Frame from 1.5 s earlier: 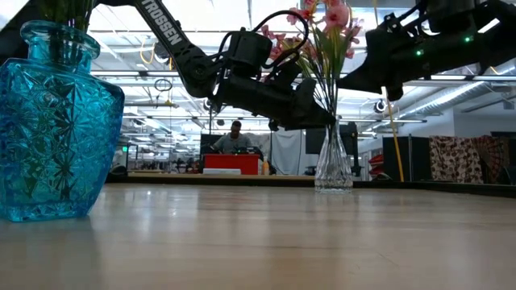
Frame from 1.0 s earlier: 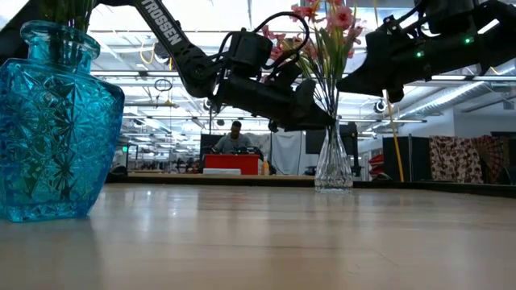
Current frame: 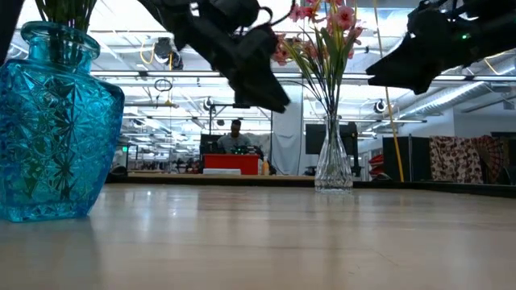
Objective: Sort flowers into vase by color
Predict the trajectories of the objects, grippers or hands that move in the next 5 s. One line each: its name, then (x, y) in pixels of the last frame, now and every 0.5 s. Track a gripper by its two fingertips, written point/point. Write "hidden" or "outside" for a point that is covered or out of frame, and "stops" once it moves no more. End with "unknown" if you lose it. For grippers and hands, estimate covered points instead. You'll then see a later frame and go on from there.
robot's left gripper: (284, 111)/(288, 104) (247, 70)/(246, 59) (190, 33)/(190, 32) (164, 60)/(164, 60) (148, 79)/(147, 79) (133, 80)/(133, 80) (127, 64)/(127, 64) (129, 66)/(129, 66) stops
robot's right gripper: (366, 74)/(368, 83) (399, 10)/(383, 28) (400, 32)/(399, 33) (421, 57)/(421, 58) (424, 78)/(424, 78) (426, 68)/(426, 68) (425, 63)/(425, 63) (432, 57)/(431, 57) (430, 56)/(430, 56) (418, 65)/(418, 65) (420, 54)/(420, 54)

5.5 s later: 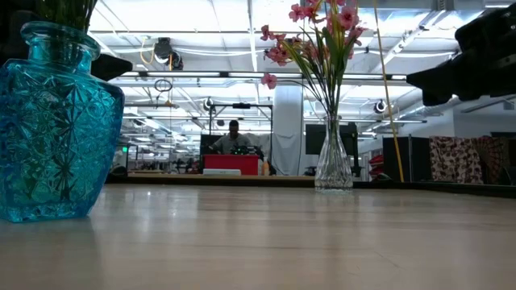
robot's right gripper: (409, 80)/(409, 80) (416, 68)/(416, 68) (409, 73)/(409, 73) stops

